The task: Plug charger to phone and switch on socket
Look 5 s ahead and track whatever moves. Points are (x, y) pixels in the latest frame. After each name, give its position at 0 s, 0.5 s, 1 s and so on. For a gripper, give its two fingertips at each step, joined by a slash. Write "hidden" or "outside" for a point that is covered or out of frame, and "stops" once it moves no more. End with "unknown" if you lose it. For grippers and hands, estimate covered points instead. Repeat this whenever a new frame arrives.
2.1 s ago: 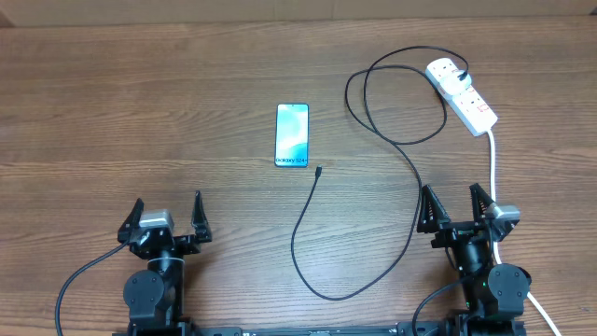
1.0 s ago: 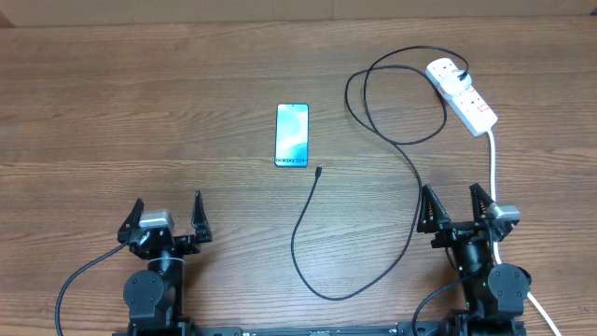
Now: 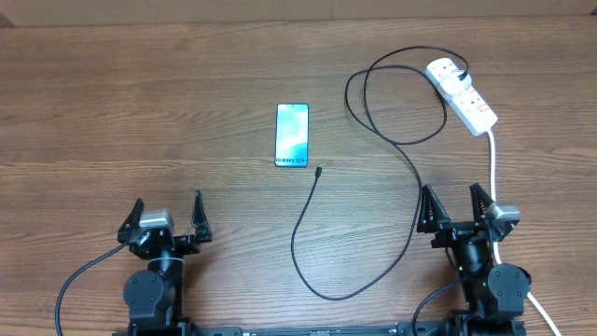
robot's left gripper: (144, 201)/(195, 195) (188, 189)/(227, 199) (167, 178)/(218, 195) (172, 122)/(225, 138) (214, 124)/(271, 138) (230, 126)/(286, 127) (273, 107)/(321, 105) (274, 133)/(317, 129) (276, 126)/(318, 124) (274, 135)/(314, 134) (273, 138)/(313, 137)

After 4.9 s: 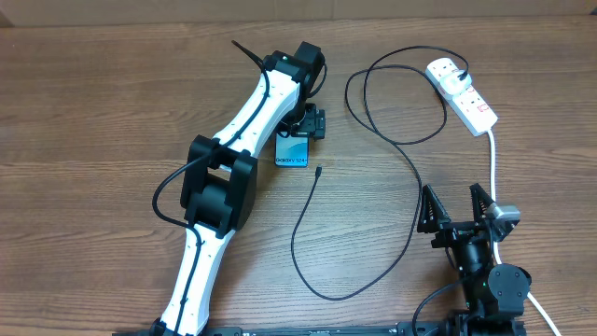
Galaxy smartphone with blue screen: (292, 135) (292, 135) (292, 135) (292, 135) (292, 135) (293, 135) (290, 141) (307, 139) (327, 125) (322, 94) (298, 80)
robot's left gripper: (273, 138)/(313, 137) (273, 134)/(313, 134) (272, 139)/(311, 138) (277, 138)/(309, 137) (277, 138)/(309, 137) (278, 138)/(307, 137) (277, 144)/(302, 143) (295, 143)/(322, 138) (325, 132)/(341, 110) (318, 104)/(324, 73) (296, 92)/(297, 60)

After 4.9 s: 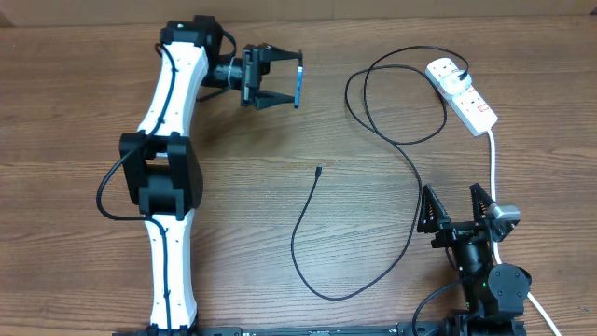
robot's left gripper: (298, 92)/(299, 60) (297, 92)/(298, 60) (296, 92)/(298, 60) (296, 92)/(298, 60) (296, 92)/(298, 60) (296, 92)/(298, 60) (303, 96)/(306, 64) (316, 107)/(322, 76) (315, 112)/(323, 82) (318, 115)/(328, 86) (322, 117)/(333, 88)
robot's right gripper: (428, 188)/(473, 185) (428, 188)/(473, 185) (428, 188)/(473, 185) (424, 188)/(465, 180) (440, 196)/(472, 169) (416, 103)/(454, 114) (314, 109)/(366, 111) (305, 88)/(358, 94) (306, 101)/(347, 110) (312, 104)/(340, 110) (318, 102)/(341, 107)

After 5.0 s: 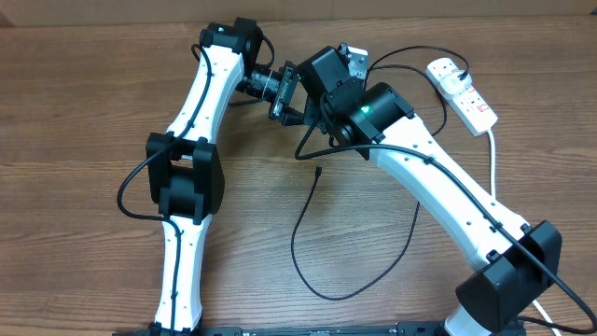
robot's left gripper: (322, 117)/(333, 88) (322, 117)/(333, 88) (323, 117)/(333, 88) (323, 116)/(333, 87) (324, 114)/(334, 83) (299, 104)/(312, 67) (289, 90)/(303, 57) (293, 87)/(303, 55) (295, 83)/(300, 60) (295, 78)/(298, 64) (296, 71)/(296, 71)
robot's right gripper: (318, 102)/(341, 107) (323, 104)/(341, 108) (326, 105)/(338, 108) (330, 106)/(335, 107) (333, 105)/(333, 105) (348, 101)/(348, 101) (331, 71)/(331, 71) (317, 75)/(317, 75) (308, 80)/(308, 80) (306, 78)/(306, 78) (305, 73)/(305, 81)

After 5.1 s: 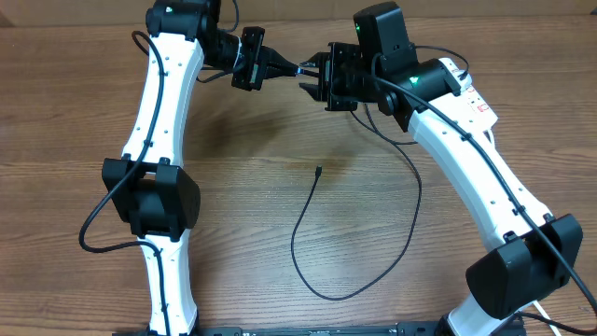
Galaxy smartphone with blue screen: (299, 70) (278, 76) (240, 78) (244, 85) (255, 88) (257, 88) (257, 88) (257, 88) (257, 88) (259, 86) (273, 74)
robot's left gripper: (295, 71)/(295, 71) (260, 68)/(260, 68) (243, 82)/(243, 82) (246, 88)/(246, 88) (257, 90)/(257, 90) (257, 90)/(257, 90) (257, 90)/(257, 90) (257, 90)/(257, 90) (257, 90)/(257, 90) (257, 91)/(257, 91) (278, 74)/(278, 74)
robot's right gripper: (303, 68)/(303, 87) (305, 70)/(325, 116) (316, 130)/(351, 145) (318, 174)/(345, 181) (314, 168)/(334, 174) (313, 174)/(329, 178) (319, 175)/(331, 178) (319, 175)/(329, 178) (323, 178)/(328, 179) (323, 177)/(323, 177) (318, 169)/(318, 169)

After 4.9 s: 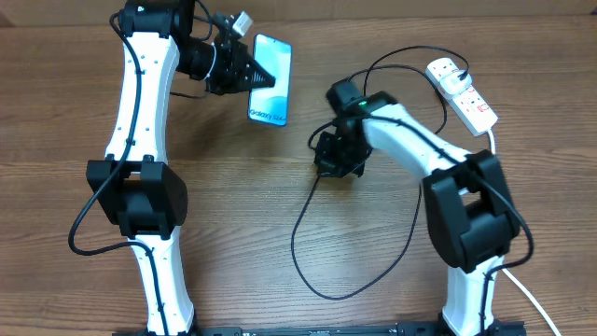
Galaxy smartphone with blue screen: (270, 79) (285, 55) (280, 59) (275, 64) (271, 68) (238, 75) stops
black charger cable: (384, 155) (382, 152) (379, 150) (377, 148) (375, 147) (376, 150) stops
robot's left gripper: (273, 80)/(273, 80) (286, 54)/(286, 54) (286, 52)/(286, 51) (284, 70)/(284, 69) (266, 70)/(266, 70) (237, 77)/(237, 77) stops
robot's right gripper: (320, 173)/(320, 173) (303, 166)/(303, 166) (293, 154)/(293, 154) (292, 148)/(292, 148) (308, 151)/(308, 151) (320, 159)/(320, 159) (316, 166)/(335, 173) (316, 167)/(331, 176) (330, 177)/(343, 185) (330, 178)/(334, 181) (329, 177)/(329, 177)

